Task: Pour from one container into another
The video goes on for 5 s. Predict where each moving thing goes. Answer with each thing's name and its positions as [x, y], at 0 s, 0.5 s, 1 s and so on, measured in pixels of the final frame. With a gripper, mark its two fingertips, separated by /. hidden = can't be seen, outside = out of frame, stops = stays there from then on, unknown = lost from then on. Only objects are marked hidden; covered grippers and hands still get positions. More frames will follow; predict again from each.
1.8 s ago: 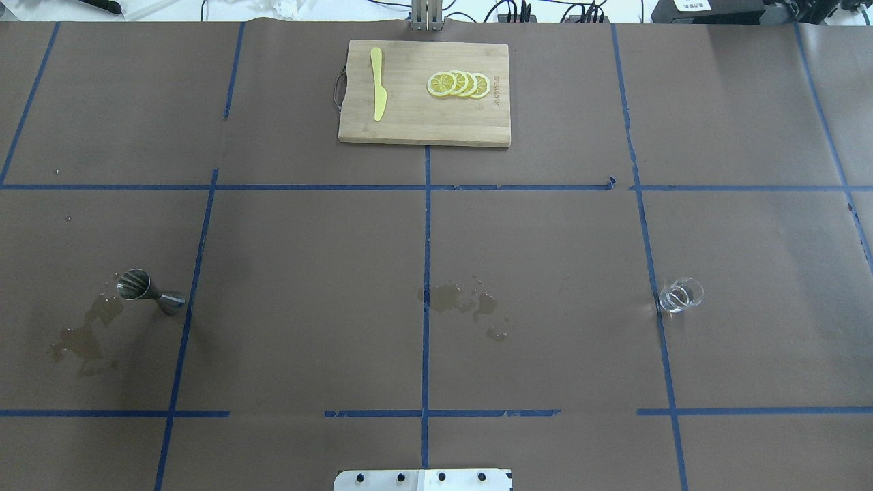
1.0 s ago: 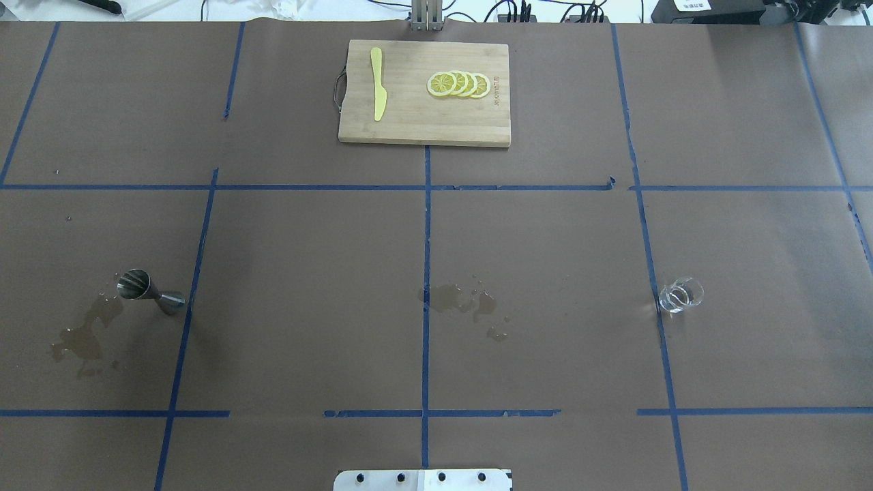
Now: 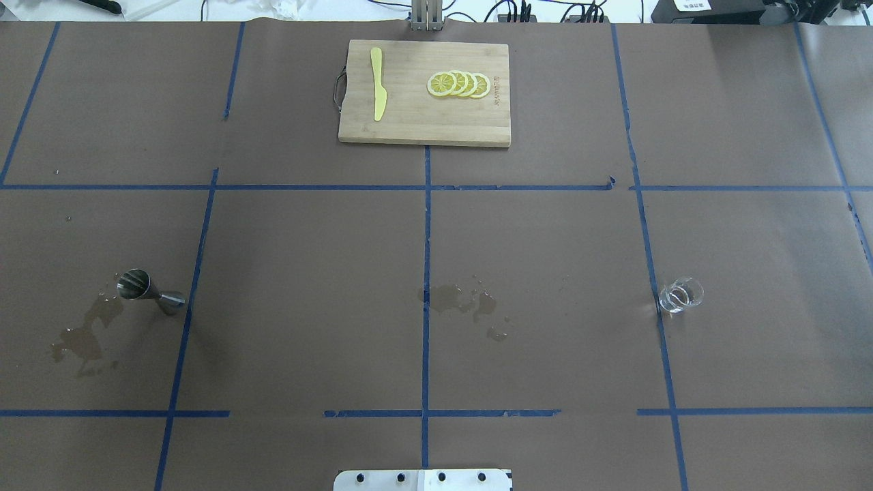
robot's left gripper: outside outside [14, 150]/[50, 177] [37, 188]/[74, 208] [81, 238]/[122, 247] [88, 273]/[134, 280] [93, 299]/[142, 309] [113, 311]/[161, 322] [124, 312]/[173, 321] [133, 313]/[179, 322] [121, 300]/[171, 308]

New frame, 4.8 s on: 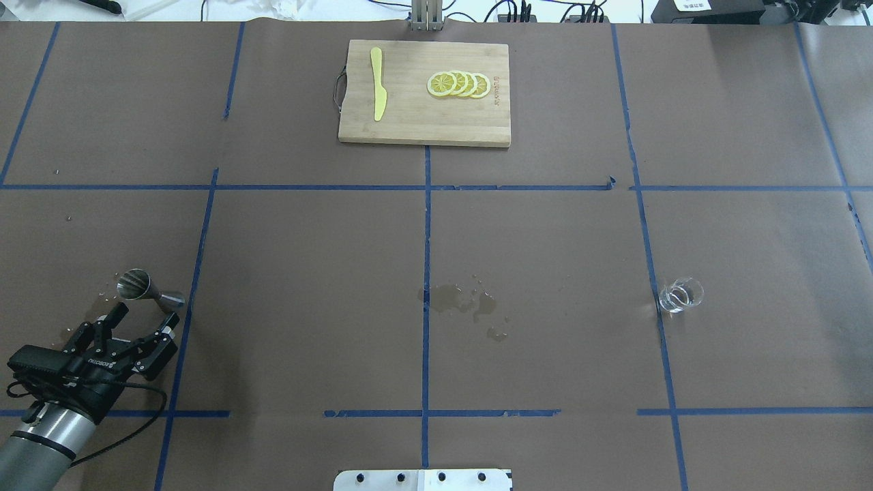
steel jigger: [150, 291] [150, 291] [150, 291] [150, 291] [150, 291] [147, 284] [143, 275] [137, 265] [144, 267] [153, 266] [161, 264]
robot's left gripper: [127, 307]/[175, 316] [120, 292]/[169, 300] [126, 288]/[175, 295] [139, 283]/[183, 291] [142, 282]/[182, 289] [158, 278]/[169, 280] [156, 265]/[168, 267] [150, 254]/[162, 258] [158, 256]/[170, 261] [166, 255]/[178, 260] [179, 253]/[191, 258]
robot's right gripper: outside outside outside outside outside outside outside [856, 165]/outside [722, 187]/[772, 171] [647, 217]/[705, 215] [617, 271]/[678, 271]

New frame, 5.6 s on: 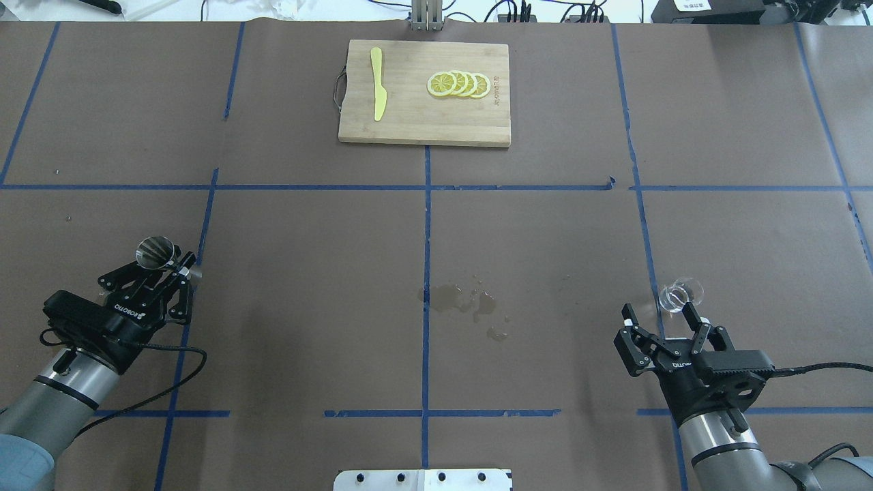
robot's right gripper: [631, 304]/[687, 304] [658, 306]/[713, 306] [668, 309]/[722, 310] [667, 311]/[721, 312] [670, 310]/[724, 311] [664, 299]/[718, 301] [664, 291]/[717, 294] [660, 288]/[713, 292] [653, 289]/[706, 292] stops

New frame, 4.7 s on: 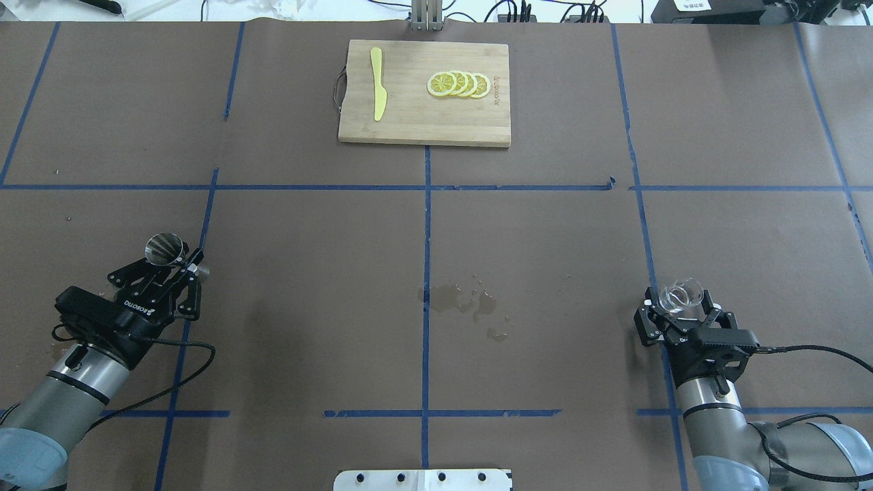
steel jigger: [176, 256] [181, 256] [220, 254] [258, 252] [297, 246] [336, 235] [376, 224] [401, 222] [414, 224] [419, 223] [422, 222]
clear glass measuring cup: [681, 295] [677, 293] [644, 282] [611, 272] [577, 260] [541, 247] [504, 235] [484, 212] [477, 190] [471, 188] [468, 190]
robot's left gripper: [189, 246]/[201, 251] [189, 246]/[201, 251] [191, 247]/[203, 252] [241, 248]/[253, 253] [318, 227]/[328, 234] [367, 198]/[376, 205] [396, 211]/[404, 220] [414, 225]/[423, 234] [429, 225]/[438, 234] [434, 224]/[443, 233] [437, 222]/[446, 232]
robot's right gripper: [653, 288]/[705, 291] [654, 285]/[691, 286] [645, 279]/[673, 279] [598, 264]/[627, 261] [548, 252]/[579, 247] [505, 241]/[538, 233] [482, 232]/[517, 221] [463, 204]/[499, 192] [461, 186]/[495, 171] [460, 192]/[493, 176] [460, 198]/[492, 182]

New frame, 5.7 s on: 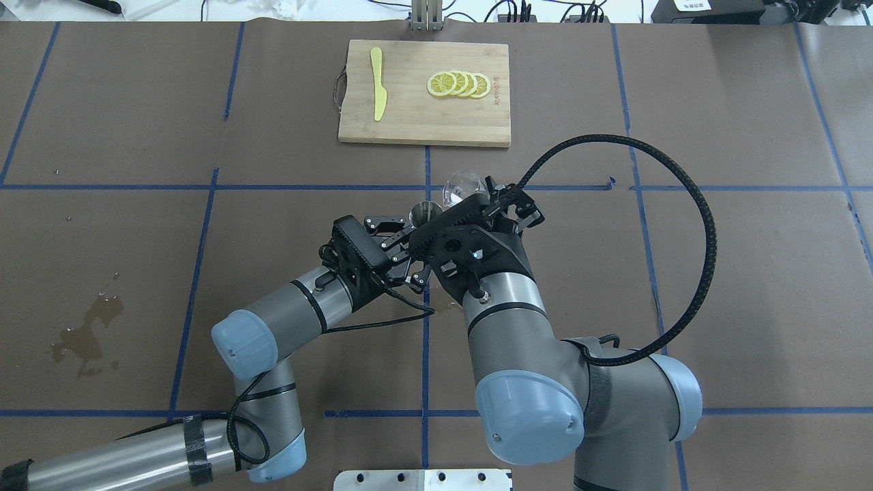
clear glass measuring cup: [464, 194] [456, 185] [456, 178] [456, 179] [458, 180] [458, 177] [460, 177] [462, 176] stops
robot's right gripper: [459, 196]/[489, 177] [451, 188]/[481, 167] [454, 181]/[482, 159] [455, 183]/[482, 159] [460, 183]/[485, 158] [462, 180]/[485, 154] [465, 178]/[486, 151] [468, 176]/[488, 149] [470, 175]/[489, 147] stops

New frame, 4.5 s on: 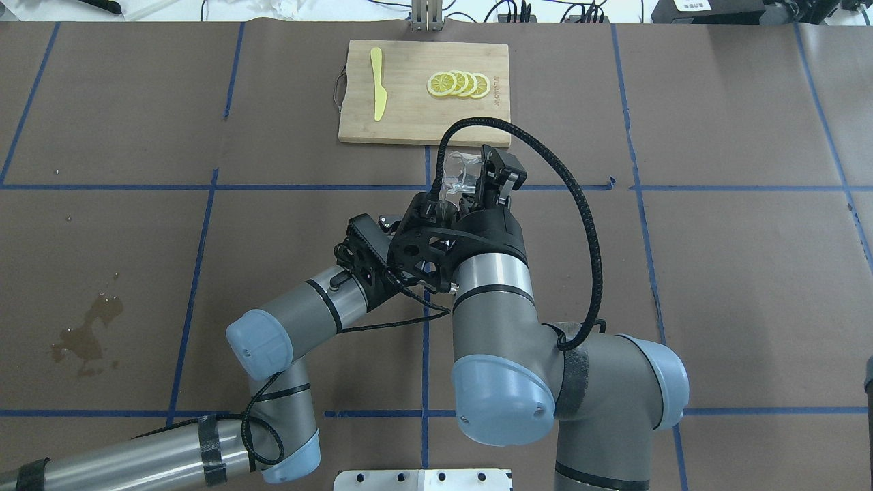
steel jigger: [442, 218] [442, 218] [442, 220] [442, 220] [440, 219] [437, 218] [406, 212] [339, 201] [222, 202] [105, 218] [85, 237]
clear glass measuring cup: [465, 173] [467, 171] [468, 169] [467, 169] [466, 170] [465, 170] [491, 181] [551, 205] [587, 219] [601, 226] [600, 226]
robot's left gripper: [454, 221]/[463, 230] [454, 220]/[463, 230] [454, 221]/[463, 231] [454, 222]/[463, 231] [455, 222]/[464, 231] [454, 221]/[462, 231] [439, 216]/[448, 226] [370, 200]/[380, 208] [236, 191]/[248, 198] [117, 205]/[130, 210] [101, 228]/[113, 232]
robot's right gripper: [473, 173]/[490, 145] [475, 172]/[491, 143] [477, 168]/[492, 139] [477, 168]/[492, 139] [470, 172]/[491, 145] [463, 173]/[491, 152] [468, 183]/[503, 172] [532, 207]/[565, 201] [566, 218]/[598, 212] [580, 225]/[611, 220] [578, 225]/[609, 220]

